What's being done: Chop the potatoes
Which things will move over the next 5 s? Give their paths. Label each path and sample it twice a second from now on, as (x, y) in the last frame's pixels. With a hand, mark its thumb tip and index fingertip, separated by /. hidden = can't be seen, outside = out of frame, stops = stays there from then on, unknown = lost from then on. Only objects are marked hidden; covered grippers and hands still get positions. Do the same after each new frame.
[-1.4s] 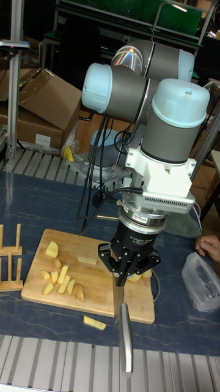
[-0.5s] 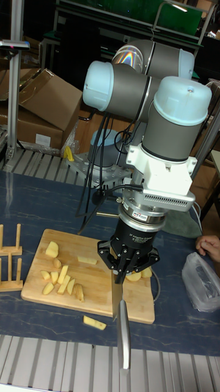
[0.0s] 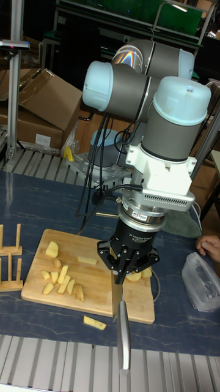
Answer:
steel kitchen knife: (120, 314) (119, 314) (119, 314) (118, 315) (117, 316) stops

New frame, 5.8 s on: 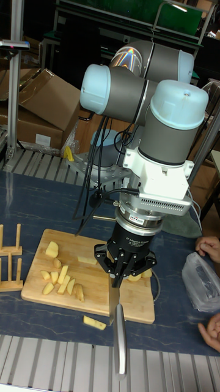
human hand on the right: (200, 325)/(210, 327) (200, 324)/(210, 327) (201, 324)/(210, 327) (201, 323)/(211, 326) (210, 326)/(214, 323) (215, 327)/(217, 321) stops

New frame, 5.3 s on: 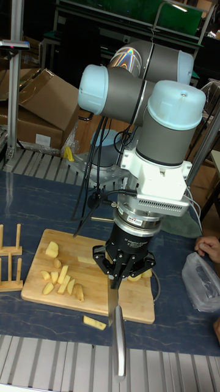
human hand on the right: (216, 328)/(218, 321) (216, 328)/(218, 321) (216, 328)/(218, 321) (216, 328)/(218, 321) (216, 328)/(218, 321) (216, 328)/(218, 321) (216, 328)/(218, 321) (216, 327)/(217, 320) (215, 327)/(217, 320) (215, 325)/(217, 318) (215, 323)/(217, 316)

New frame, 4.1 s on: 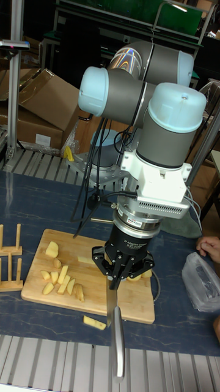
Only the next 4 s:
human hand on the right: (215, 327)/(217, 320) (215, 324)/(217, 317) (215, 323)/(217, 316) (215, 324)/(217, 317) (214, 326)/(217, 319) (208, 317)/(209, 311) (198, 301)/(195, 298) (189, 286)/(182, 285) (207, 310)/(207, 304)

